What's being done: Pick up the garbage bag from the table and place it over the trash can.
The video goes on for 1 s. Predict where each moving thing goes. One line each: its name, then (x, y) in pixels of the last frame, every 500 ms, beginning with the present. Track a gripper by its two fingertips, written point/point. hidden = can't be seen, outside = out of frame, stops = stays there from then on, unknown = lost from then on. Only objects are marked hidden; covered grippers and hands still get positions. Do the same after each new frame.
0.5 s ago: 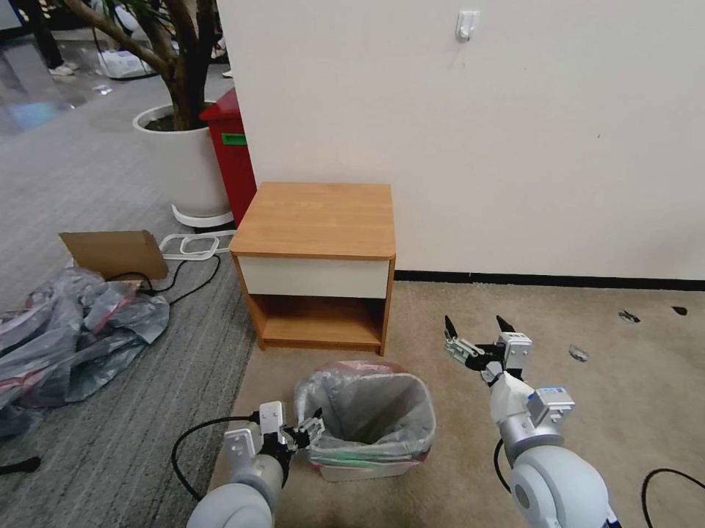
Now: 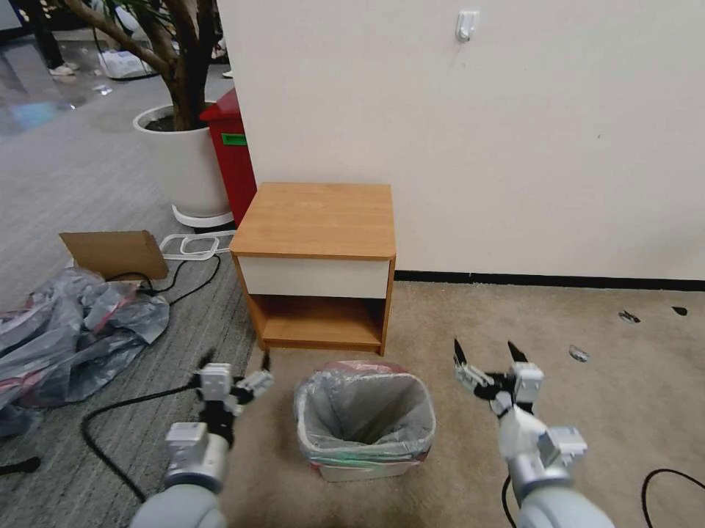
robot's left gripper: (222, 354)/(274, 353) (186, 355)/(242, 364) (186, 356)/(242, 364)
robot's right gripper: (508, 340)/(456, 338) (512, 376)/(460, 372) (512, 375)/(459, 372)

